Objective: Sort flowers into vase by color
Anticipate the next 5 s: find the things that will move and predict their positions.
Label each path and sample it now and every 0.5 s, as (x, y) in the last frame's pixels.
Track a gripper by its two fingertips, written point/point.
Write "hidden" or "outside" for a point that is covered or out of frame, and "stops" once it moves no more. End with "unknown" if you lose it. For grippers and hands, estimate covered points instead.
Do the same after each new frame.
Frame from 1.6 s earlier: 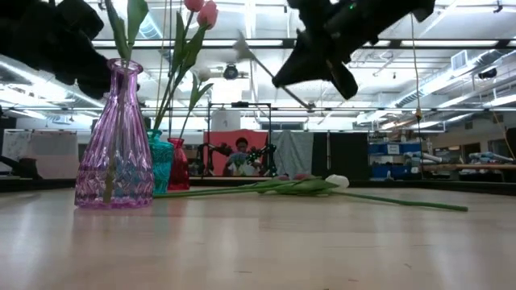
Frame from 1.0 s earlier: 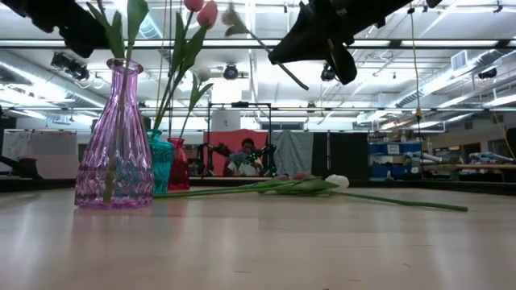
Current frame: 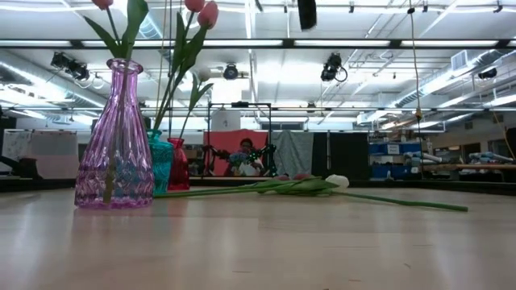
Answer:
white tulip with green stem: hidden hidden hidden hidden hidden hidden hidden (181, 13) (180, 26) (178, 40) (177, 50)
robot's left gripper: outside outside outside outside outside outside outside outside (194, 33)/(194, 33) (193, 46)/(193, 46) (187, 63)/(187, 62)
robot's right gripper: outside outside outside outside outside outside outside (295, 33)/(305, 43) (297, 45)/(305, 57) (287, 69)/(292, 74) (287, 73)/(291, 79)

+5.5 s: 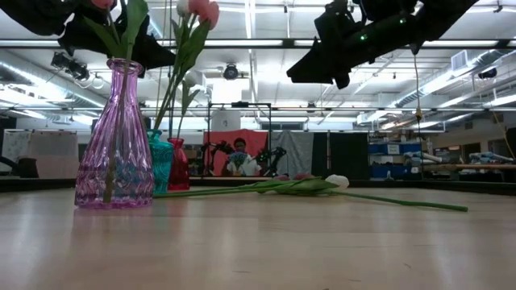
white tulip with green stem: (176, 61) (174, 73) (171, 85) (162, 92) (160, 82) (165, 90) (173, 101) (180, 112) stops
robot's left gripper: (182, 60)/(182, 59) (183, 57)/(183, 57) (180, 86)/(180, 85) (175, 104)/(178, 98) (165, 98)/(170, 92) (150, 86)/(154, 81) (158, 99)/(162, 97) (150, 45)/(151, 38) (163, 32)/(163, 22) (176, 23)/(175, 11) (175, 22)/(174, 9)
robot's right gripper: (287, 74)/(291, 80) (287, 74)/(291, 80) (287, 75)/(292, 81) (287, 75)/(292, 80) (288, 77)/(293, 83) (289, 80)/(294, 85) (288, 76)/(292, 81) (288, 82)/(291, 87) (328, 159)/(333, 162) (332, 182)/(338, 182) (338, 199)/(341, 198)

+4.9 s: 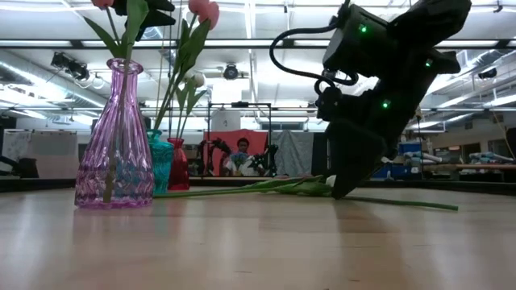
white tulip with green stem: (272, 187) (272, 187) (272, 186) (272, 187) (272, 187) (272, 187) (273, 187) (282, 152) (315, 80) (330, 181) (333, 183)
dark purple tulip with green stem: (352, 195) (353, 194) (351, 195) (354, 193) (355, 192) (355, 192) (358, 191) (353, 152) (324, 52) (313, 42) (293, 29)
dark purple tulip with green stem: (248, 188) (248, 188) (248, 188) (245, 188) (244, 188) (244, 188) (242, 188) (244, 155) (262, 79) (228, 178) (222, 181)
robot's left gripper: (175, 22)/(174, 9) (175, 22)/(174, 10) (175, 23)/(174, 10) (177, 11)/outside outside (184, 4)/outside (191, 14)/(190, 2) outside outside outside outside
robot's right gripper: (336, 202)/(340, 200) (336, 181)/(337, 181) (340, 201)/(343, 200) (338, 182)/(338, 182) (328, 103)/(328, 103) (331, 163)/(334, 163) (340, 204)/(343, 201) (341, 152)/(341, 152) (327, 45)/(327, 45) (327, 48)/(327, 47) outside

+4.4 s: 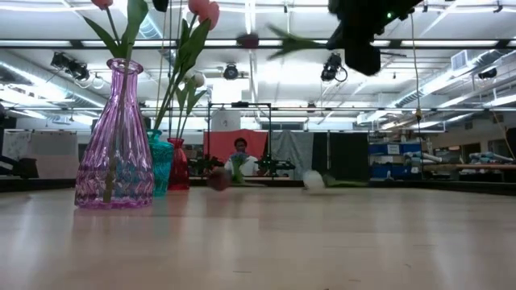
white tulip with green stem: (329, 180) (333, 182) (336, 184) (340, 186) stops
dark purple tulip with green stem: (318, 45) (297, 32) (276, 18) (255, 5) hidden hidden hidden (135, 19) (135, 46) stops
dark purple tulip with green stem: (230, 177) (223, 180) (216, 184) (210, 187) stops
robot's right gripper: (328, 47)/(328, 46) outside outside outside outside outside outside outside outside stops

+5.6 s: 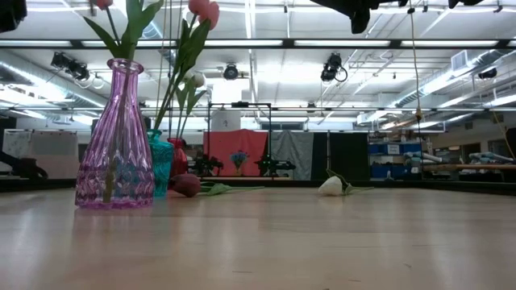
dark purple tulip with green stem: (134, 47) (134, 47) (138, 47) (143, 48) (137, 52) (133, 60) (131, 66) stops
robot's left gripper: outside outside outside outside (146, 3)/outside (144, 12)/outside outside outside outside stops
robot's right gripper: outside outside outside/(310, 2) outside/(310, 2) (310, 2)/(311, 11) (310, 3)/(311, 12) (323, 66)/(326, 71) (352, 138)/(354, 138) (352, 180)/(349, 175) (357, 195)/(349, 188) (355, 186)/(348, 181)

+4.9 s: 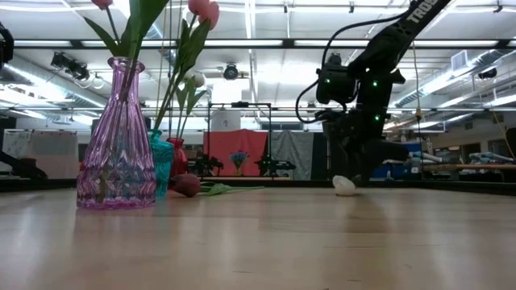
white tulip with green stem: (347, 185) (350, 185) (350, 185) (323, 158) (275, 78) (238, 42) (213, 51) (199, 63) (194, 84) (186, 99) (190, 101)
robot's right gripper: (358, 188)/(351, 183) (356, 183)/(345, 176) (357, 196)/(344, 191) (339, 182)/(338, 182) (275, 79)/(275, 79) (227, 29)/(227, 29) (204, 31)/(204, 31) (203, 47)/(203, 47) (197, 73)/(198, 73) (185, 98)/(188, 101) (217, 92)/(216, 96)

